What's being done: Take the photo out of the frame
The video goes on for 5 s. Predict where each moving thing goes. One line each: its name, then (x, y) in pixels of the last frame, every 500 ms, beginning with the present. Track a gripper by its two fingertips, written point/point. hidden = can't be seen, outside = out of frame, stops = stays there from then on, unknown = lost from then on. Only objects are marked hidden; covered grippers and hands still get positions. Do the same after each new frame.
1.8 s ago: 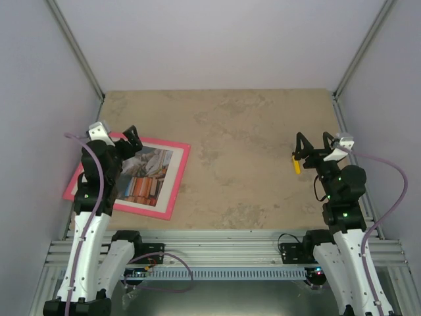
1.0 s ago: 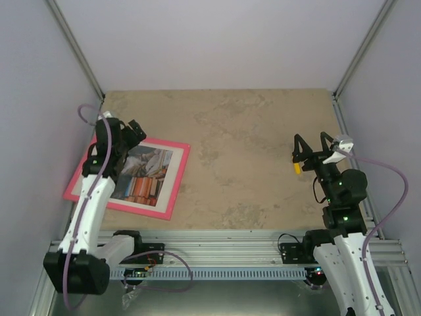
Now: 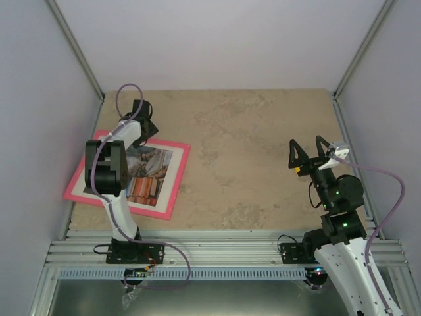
pink picture frame with cat photo: (130, 171) (130, 171) (137, 168) (149, 161) (179, 151) (202, 150) (212, 150) (212, 150) (213, 149) (215, 146) (219, 143)
robot's left gripper: (136, 141)/(149, 131) (139, 142)/(149, 135) (143, 141)/(149, 136) (170, 138)/(176, 135) (208, 139)/(212, 138) (241, 145)/(246, 145) (222, 143)/(230, 143) (172, 172)/(182, 168) (173, 178)/(180, 176) (180, 170)/(185, 169) (180, 168)/(186, 166)
robot's right gripper: (292, 140)/(317, 137) (292, 140)/(317, 137) (292, 140)/(317, 137) (292, 140)/(317, 137) (292, 141)/(317, 137) (291, 141)/(316, 138) (284, 140)/(308, 138) (262, 147)/(283, 144) (248, 163)/(264, 160) (246, 164)/(262, 162) (234, 169)/(250, 161)

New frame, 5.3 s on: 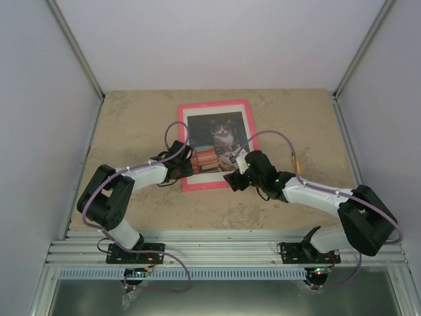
pink picture frame with cat photo: (219, 143) (218, 145) (218, 147) (219, 147) (221, 145) (222, 143) (222, 134) (217, 121) (220, 126) (223, 135) (222, 139)
robot's left gripper: (182, 170)/(187, 169) (180, 171)/(185, 170) (178, 171)/(183, 170) (179, 171)/(184, 170) (181, 170)/(185, 169) (174, 157)/(186, 152) (149, 151)/(167, 140) (147, 154)/(165, 144) (154, 157)/(171, 147) (164, 164)/(180, 153) (178, 171)/(190, 158)
robot's right gripper: (224, 177)/(239, 165) (215, 197)/(227, 178) (215, 197)/(221, 179) (215, 188)/(218, 174) (216, 179)/(216, 174) (218, 174)/(219, 170) (222, 162)/(225, 158) (233, 146)/(238, 143) (240, 151)/(244, 149) (245, 153)/(248, 154) (245, 157)/(247, 160)

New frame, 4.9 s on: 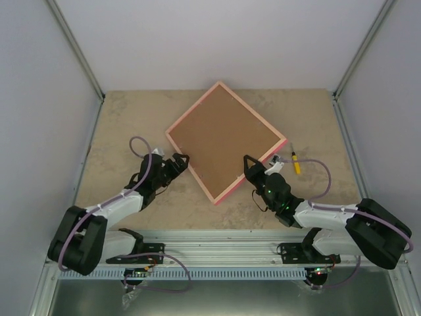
pink picture frame with cat photo: (222, 138) (221, 143) (219, 148) (217, 152) (215, 151) (216, 149) (218, 149) (220, 149) (220, 151) (222, 154) (222, 155)
robot's left gripper: (175, 169)/(188, 157) (186, 175)/(193, 163) (190, 168)/(191, 163) (188, 168)/(190, 164) (188, 165)/(189, 162) (188, 164)/(190, 161) (189, 163)/(192, 160) (190, 163)/(193, 160) (189, 165)/(193, 162) (185, 165)/(192, 161) (179, 162)/(191, 157)
robot's right gripper: (245, 156)/(247, 158) (244, 160)/(246, 163) (240, 167)/(245, 174) (238, 169)/(250, 180) (246, 170)/(265, 177) (252, 149)/(273, 150) (248, 157)/(267, 157) (249, 159)/(269, 158) (249, 162)/(268, 161) (249, 172)/(268, 171) (246, 181)/(264, 179)

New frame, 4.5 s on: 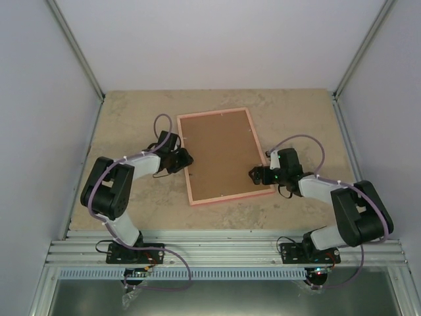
yellow screwdriver: hidden hidden hidden hidden (295, 161) (294, 159) (286, 154) (250, 150) (218, 156) (208, 158) (199, 160)
robot's left gripper: (185, 165)/(192, 160) (178, 162)/(190, 156) (162, 163)/(181, 153) (151, 162)/(171, 153) (154, 158)/(173, 149) (154, 157)/(173, 149) (161, 160)/(180, 153) (167, 154)/(185, 150) (179, 154)/(194, 152) (188, 157)/(197, 155) (193, 155)/(195, 154)
robot's right gripper: (249, 173)/(268, 172) (247, 181)/(265, 179) (260, 161)/(283, 162) (284, 155)/(306, 161) (288, 162)/(303, 166) (292, 163)/(297, 164) (286, 157)/(290, 157) (249, 154)/(253, 153) (214, 162)/(216, 160) (198, 165)/(201, 162) (195, 166)/(197, 163)

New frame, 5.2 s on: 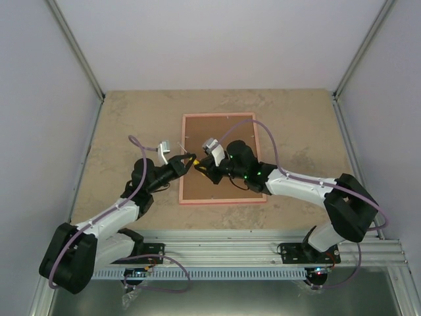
yellow screwdriver: (194, 161) (194, 161) (193, 162) (192, 161) (194, 161) (202, 158) (211, 158) (215, 161) stops
robot's left gripper: (194, 156)/(195, 155) (193, 158)/(193, 157) (191, 157)/(191, 155) (191, 157)/(191, 155) (191, 158)/(191, 155) (186, 158)/(191, 151) (168, 163)/(184, 156) (172, 167)/(186, 163) (182, 161)/(186, 161) (184, 161)/(187, 161) (186, 162)/(189, 161)
robot's right gripper: (195, 167)/(198, 164) (197, 174)/(202, 166) (193, 170)/(198, 161) (192, 167)/(195, 161) (193, 166)/(196, 162) (205, 162)/(207, 158) (214, 160)/(217, 157) (217, 166)/(220, 163) stops

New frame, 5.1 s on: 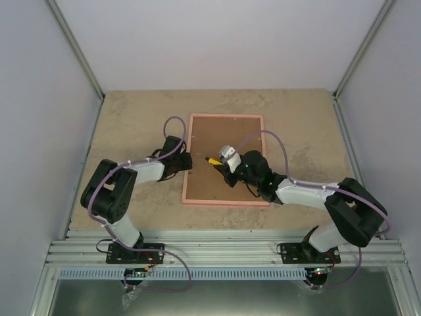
yellow screwdriver: (212, 161) (210, 164) (208, 167) (206, 173) (204, 175) (203, 177) (202, 178) (202, 179) (201, 180) (202, 187) (202, 182)
robot's right gripper: (215, 166)/(217, 162) (212, 167)/(215, 164) (211, 172)/(213, 169) (207, 177)/(209, 174) (205, 179)/(207, 176) (205, 180)/(207, 176) (205, 182)/(207, 178) (205, 182)/(207, 179) (205, 184)/(207, 180) (205, 189)/(206, 185) (205, 183)/(207, 179)

